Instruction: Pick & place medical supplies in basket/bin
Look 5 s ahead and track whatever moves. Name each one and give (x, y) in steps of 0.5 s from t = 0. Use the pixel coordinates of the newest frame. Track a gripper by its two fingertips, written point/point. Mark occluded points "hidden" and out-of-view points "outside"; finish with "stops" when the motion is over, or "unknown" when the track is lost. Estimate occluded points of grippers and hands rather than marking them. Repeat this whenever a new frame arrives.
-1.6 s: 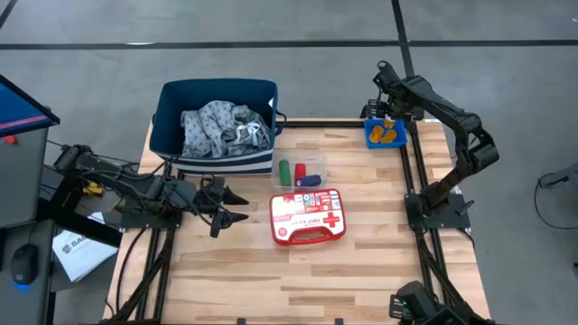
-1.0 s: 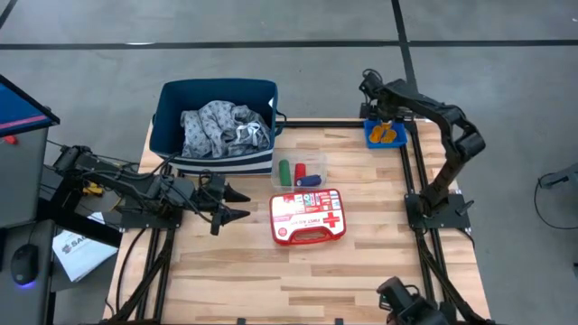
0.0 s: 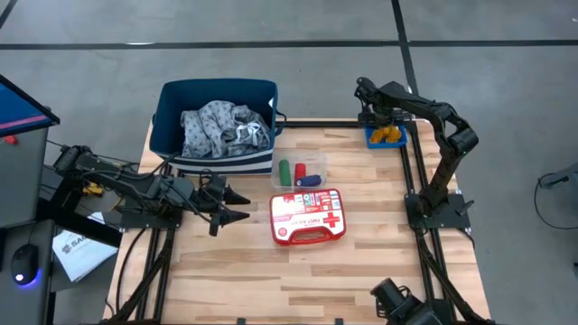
robot's left gripper: (250, 202)/(249, 215) (249, 206)/(248, 220) (244, 225)/(239, 239) (244, 224)/(240, 238) (251, 186)/(250, 202) (244, 192)/(241, 205) (235, 196)/(233, 205) (231, 196)/(230, 205) (233, 196)/(232, 205) stops
robot's right gripper: (379, 127)/(393, 126) (355, 122)/(369, 120) (319, 190)/(326, 182) (294, 276)/(292, 265) (301, 268)/(297, 258) (307, 275)/(304, 263) (305, 269)/(304, 257) (301, 256)/(299, 245) (300, 248)/(296, 236) (317, 238)/(308, 225) (355, 230)/(345, 217)

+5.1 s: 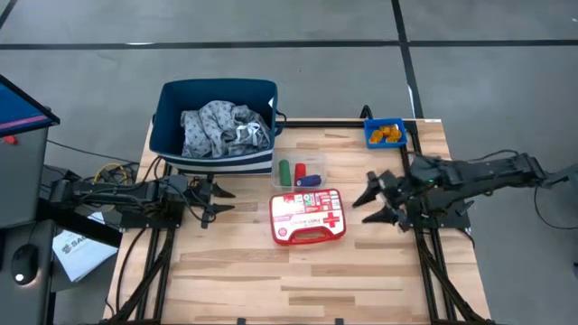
robot's left gripper: (235, 198)/(234, 207) (235, 198)/(234, 207) (235, 198)/(234, 207) (235, 197)/(235, 206) (235, 197)/(235, 206) (235, 197)/(235, 206) (232, 191)/(231, 200) (226, 186)/(224, 196) stops
robot's right gripper: (360, 225)/(351, 210) (365, 202)/(363, 187) (364, 201)/(363, 186) stops

